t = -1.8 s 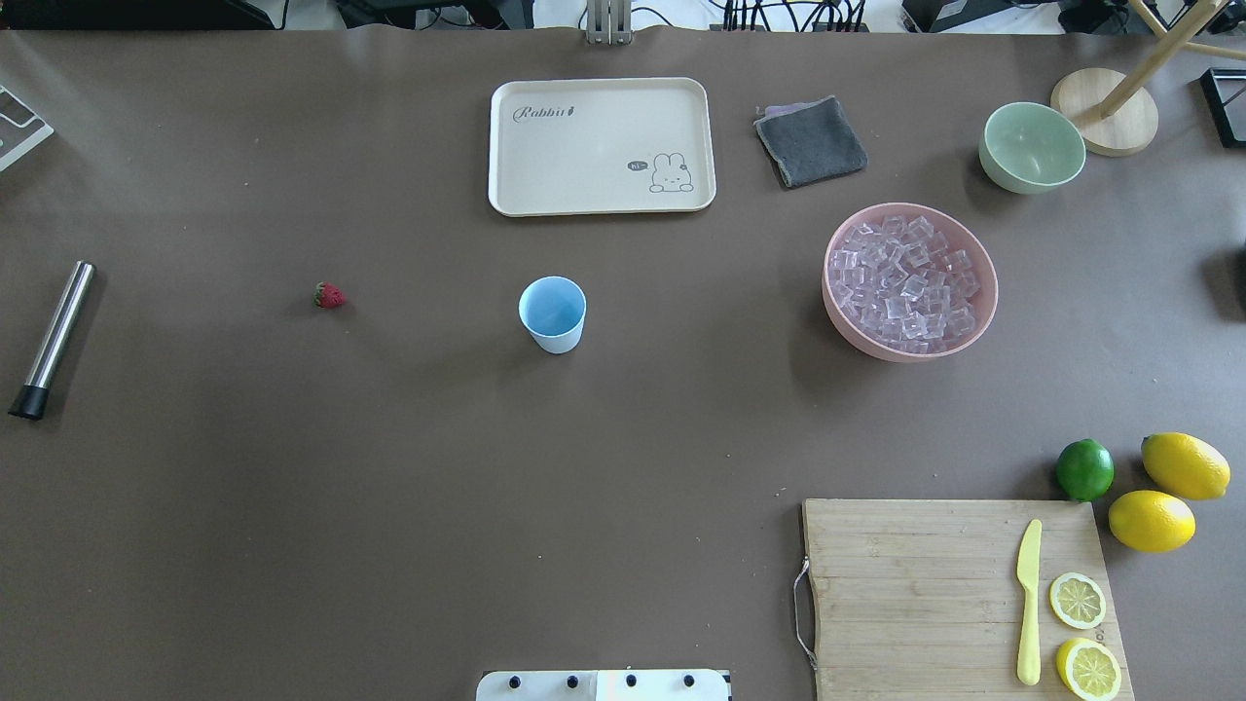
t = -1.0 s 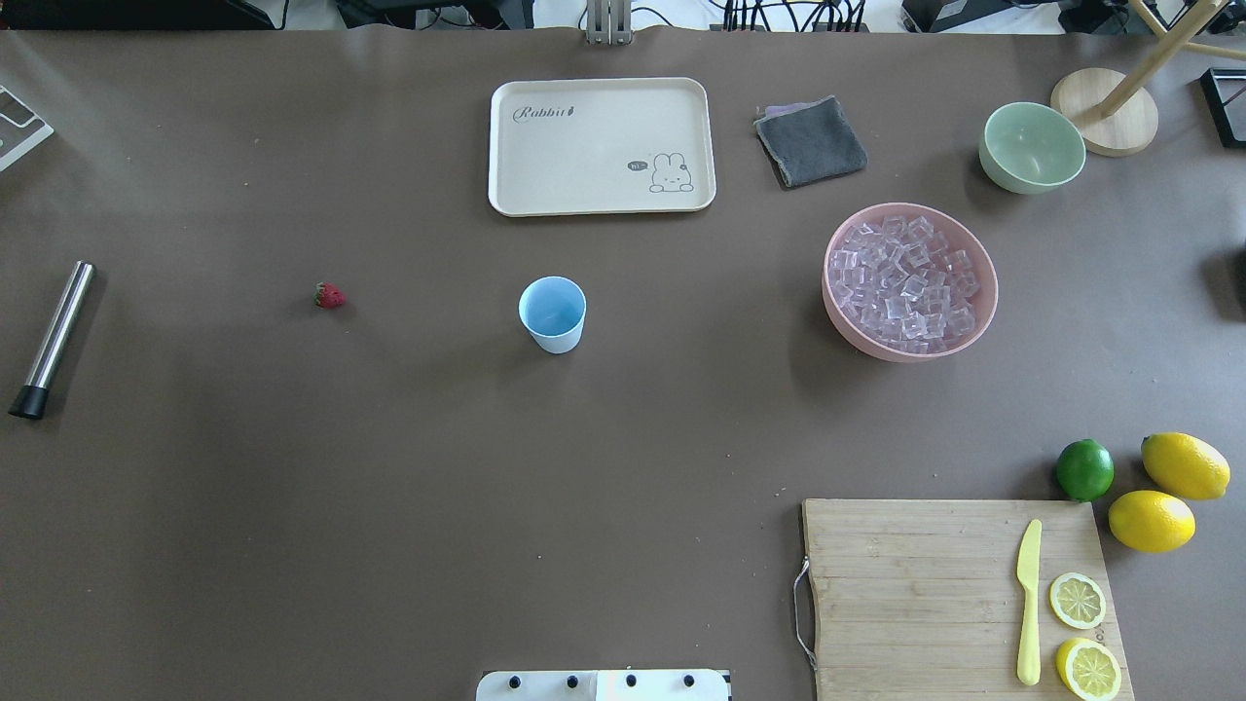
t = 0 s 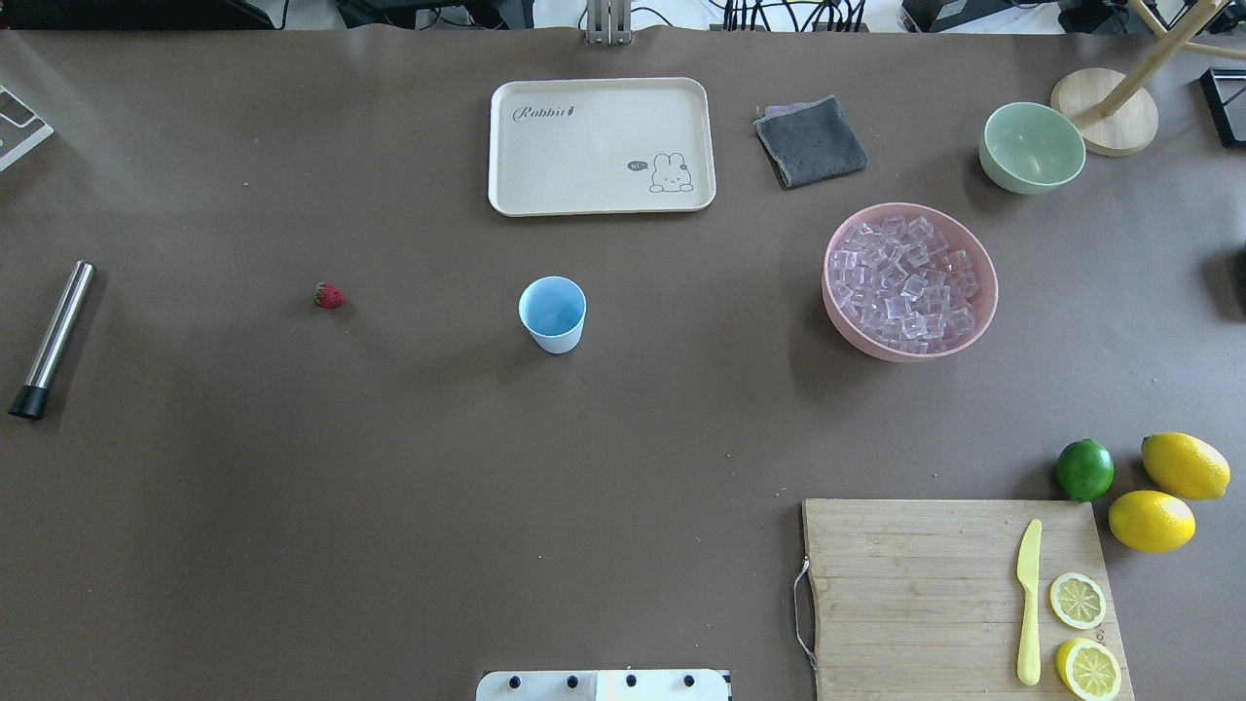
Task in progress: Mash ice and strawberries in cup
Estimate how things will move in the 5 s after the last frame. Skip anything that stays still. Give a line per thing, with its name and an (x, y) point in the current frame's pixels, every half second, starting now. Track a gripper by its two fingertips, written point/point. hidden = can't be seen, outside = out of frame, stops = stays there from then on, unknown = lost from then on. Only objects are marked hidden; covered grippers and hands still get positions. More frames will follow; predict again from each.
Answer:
robot's right gripper: outside outside outside (1157, 185)/(1237, 168) (929, 231)/(1004, 217) (875, 248)/(944, 237) (886, 261)/(932, 253) (882, 277)/(929, 268) (886, 284)/(932, 275) (891, 287)/(928, 280) (897, 286)/(920, 282)

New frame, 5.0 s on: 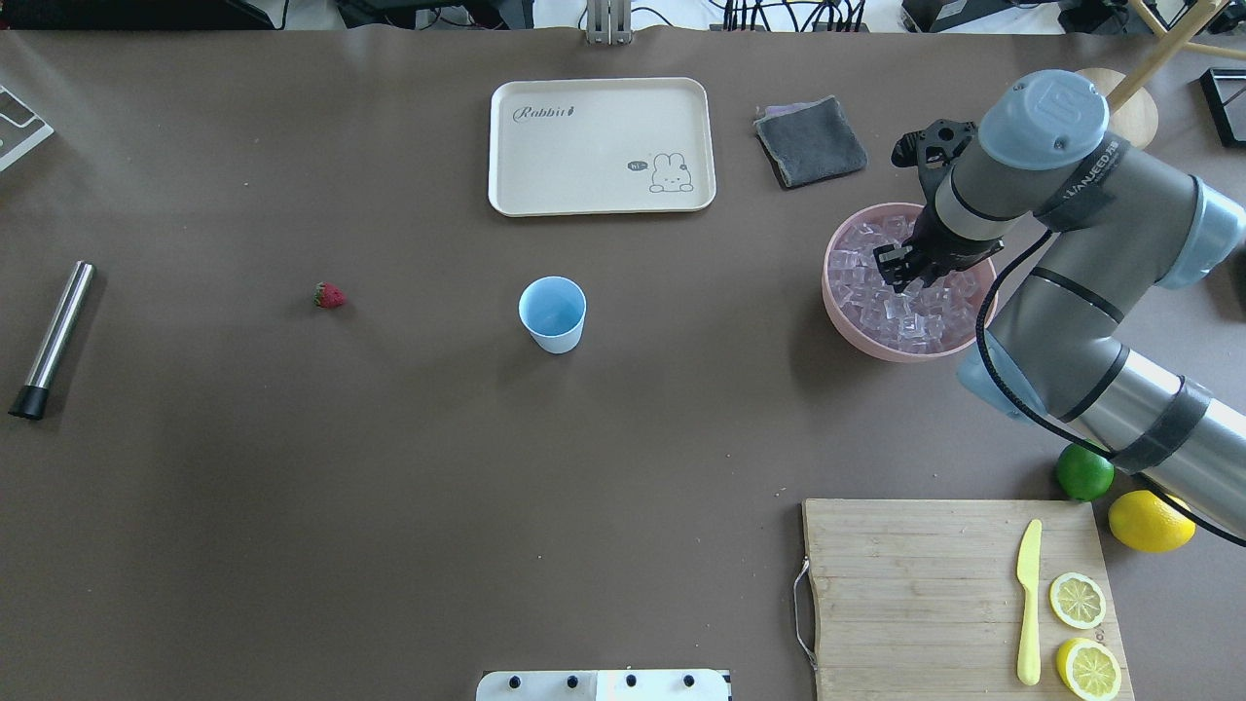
first clear ice cube: (913, 286) (887, 239) (789, 224) (661, 219) (596, 241) (551, 267) (551, 293) (552, 315) (553, 327) stops
robot's right gripper: (897, 285)/(920, 280) (876, 239)/(901, 236) (772, 221)/(797, 221) (645, 214)/(671, 216) (551, 233)/(577, 236) (545, 266)/(570, 269) (543, 281)/(570, 284) (559, 248)/(635, 259) (760, 261)/(835, 260) (856, 276)/(931, 269) (869, 302)/(940, 294)

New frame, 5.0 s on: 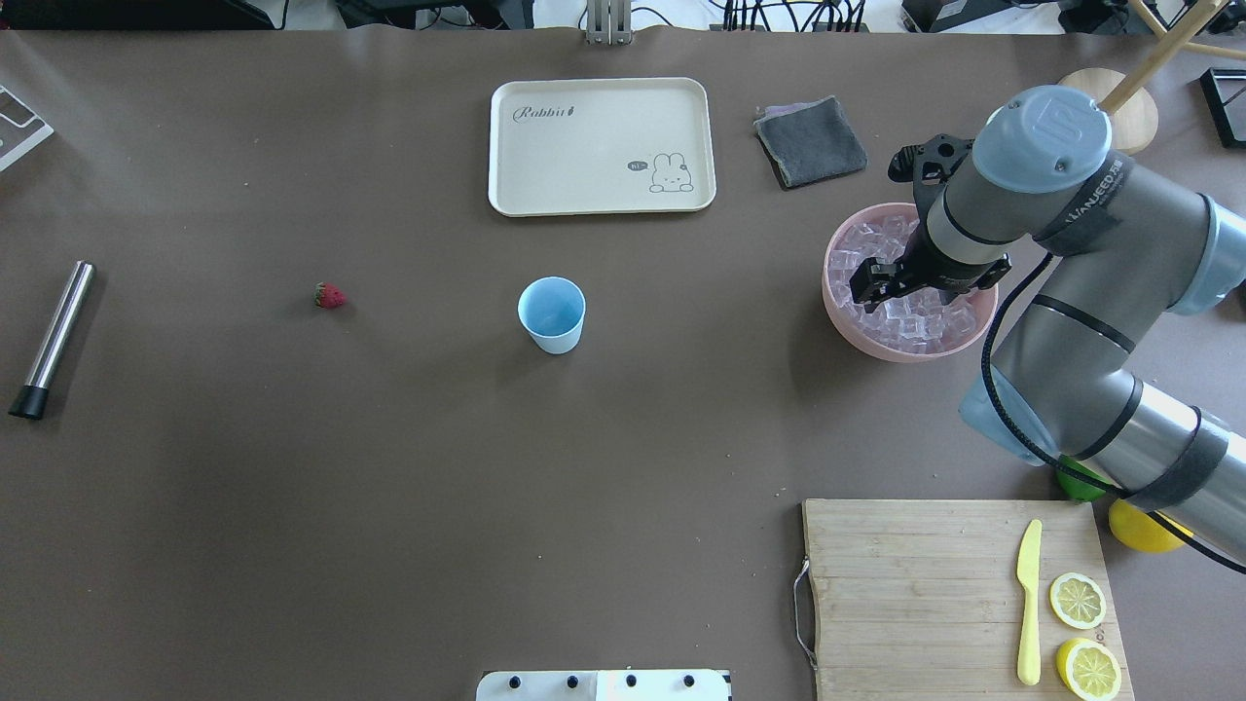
second clear ice cube: (892, 331) (891, 332) (891, 336) (894, 338) (878, 311) (829, 266) (688, 244) (577, 261) (544, 280) (547, 323) (547, 323)
third clear ice cube: (913, 327) (912, 328) (908, 332) (910, 334) (893, 309) (846, 266) (704, 246) (593, 266) (559, 286) (557, 323) (557, 323)
robot's right gripper: (869, 304)/(938, 297) (867, 323)/(924, 316) (863, 337)/(916, 329) (880, 338)/(916, 332) (877, 324)/(914, 318) (819, 265)/(858, 261) (673, 243)/(711, 244) (555, 258)/(593, 262) (532, 279)/(569, 285) (519, 274)/(584, 284) (567, 264)/(645, 275)

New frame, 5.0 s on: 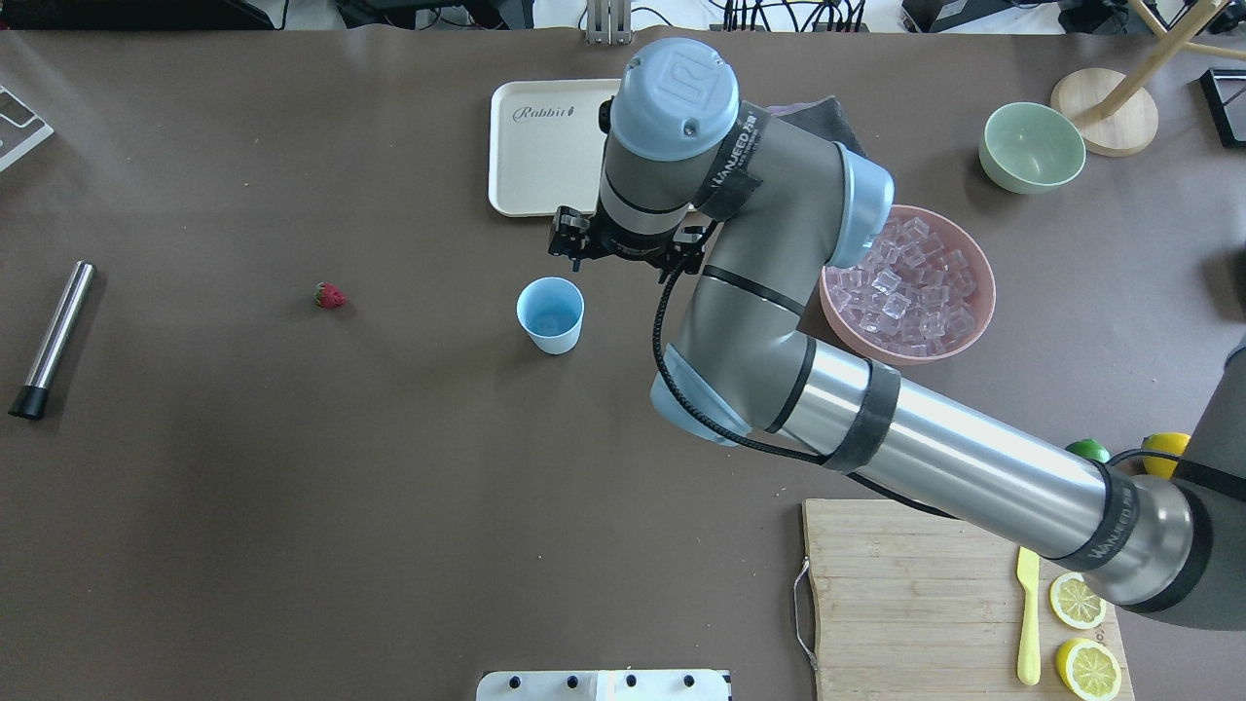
red strawberry: (329, 296) (329, 296) (329, 296) (329, 296) (329, 296) (329, 296) (329, 296) (328, 297) (327, 281) (372, 274) (449, 278)
robot's left gripper: outside outside (25, 164)/(99, 168) (205, 213)/(276, 213) (259, 240)/(328, 239) (294, 283)/(361, 286) (300, 288)/(362, 294) (304, 287)/(354, 294) (316, 282)/(340, 285) (373, 227)/(400, 228) (477, 251)/(506, 248)
robot's right gripper: (585, 262)/(662, 272) (830, 232)/(909, 229) (1079, 226)/(1156, 209) outside outside outside outside stops

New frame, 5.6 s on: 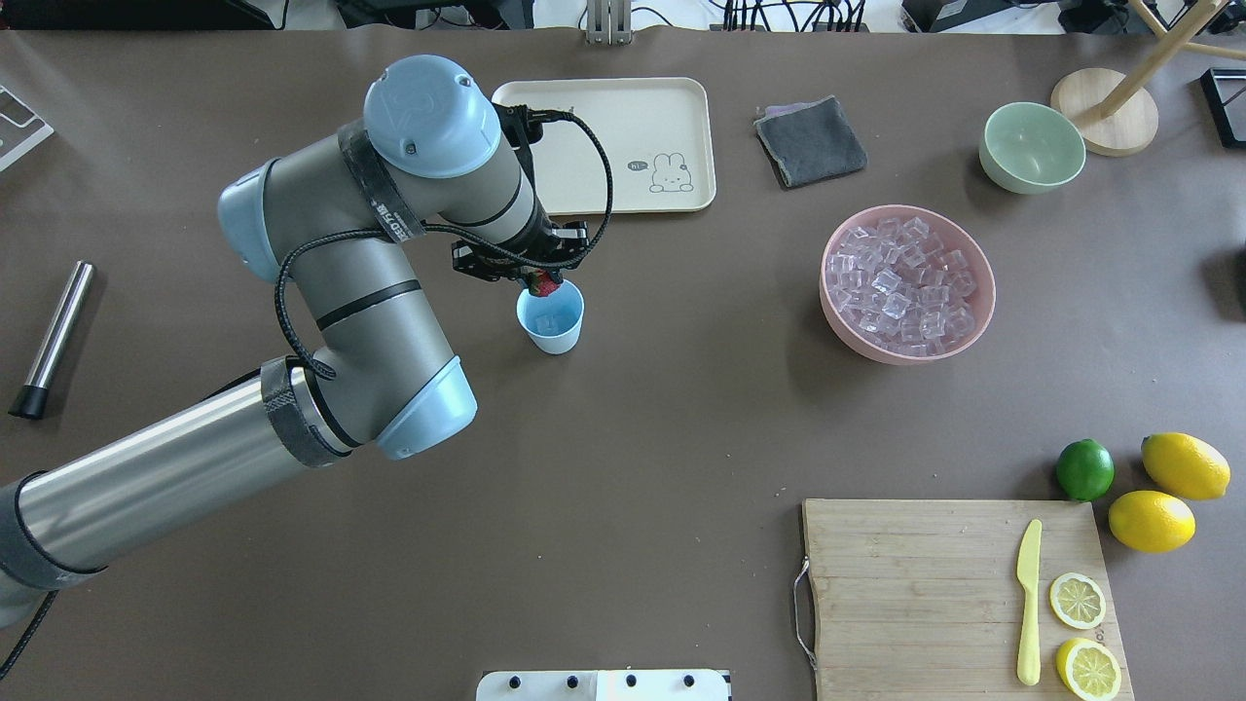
red strawberry: (543, 284) (560, 314) stops
steel muddler with black tip: (54, 341) (54, 341) (54, 341) (54, 341) (54, 341) (54, 341) (54, 341) (54, 341) (54, 341) (64, 332) (151, 234)
robot's left gripper: (529, 279)/(557, 275) (498, 282)/(568, 272) (333, 251)/(409, 249) (100, 222)/(172, 233) (34, 233)/(102, 244) (19, 257)/(87, 267) (21, 281)/(85, 291) (36, 302)/(96, 314) (51, 312)/(86, 319) (66, 310)/(84, 314) (152, 212)/(169, 217)

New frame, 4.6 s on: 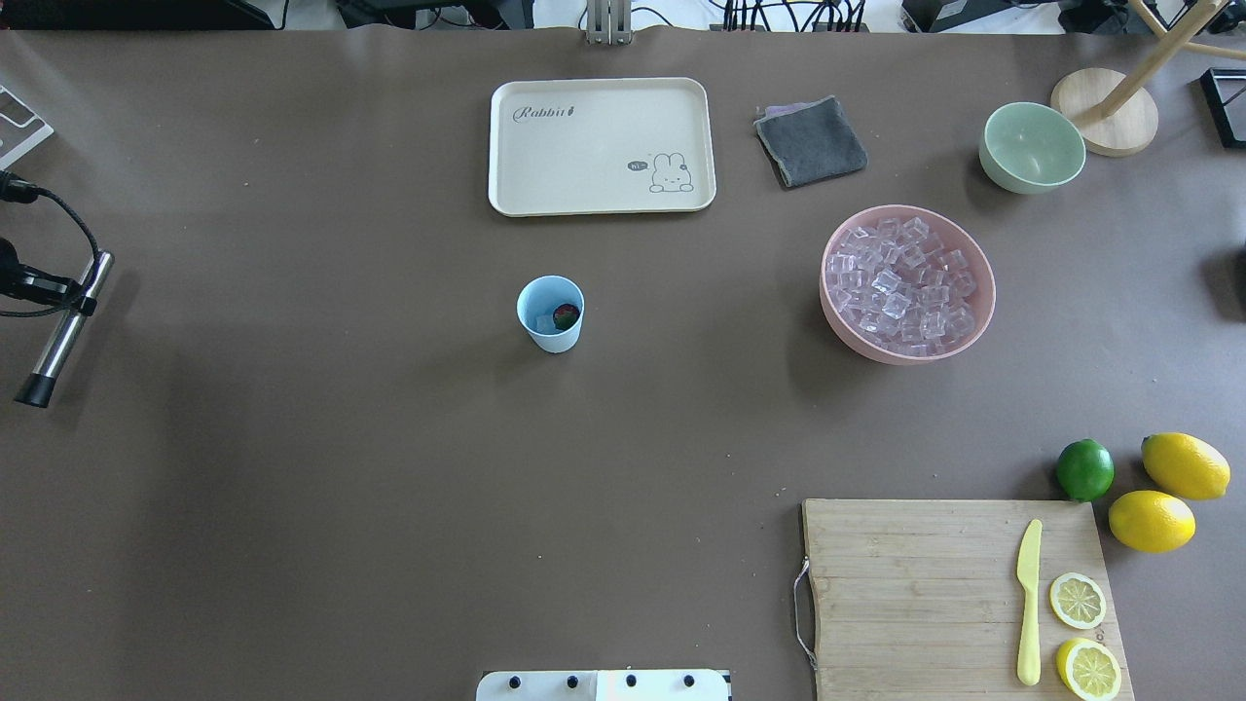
steel muddler with black tip: (66, 329) (189, 197) (366, 110) (514, 157) (512, 153) (511, 169) (511, 186) (531, 198) (523, 186) (528, 208) (530, 234)
robot's left gripper: (75, 299)/(94, 304) (196, 166)/(214, 170) (358, 56)/(375, 58) (528, 135)/(543, 140) (506, 125)/(521, 133) (503, 140)/(524, 149) (490, 164)/(511, 173) (523, 173)/(546, 180) (510, 158)/(533, 165) (520, 188)/(542, 194) (518, 210)/(540, 216)

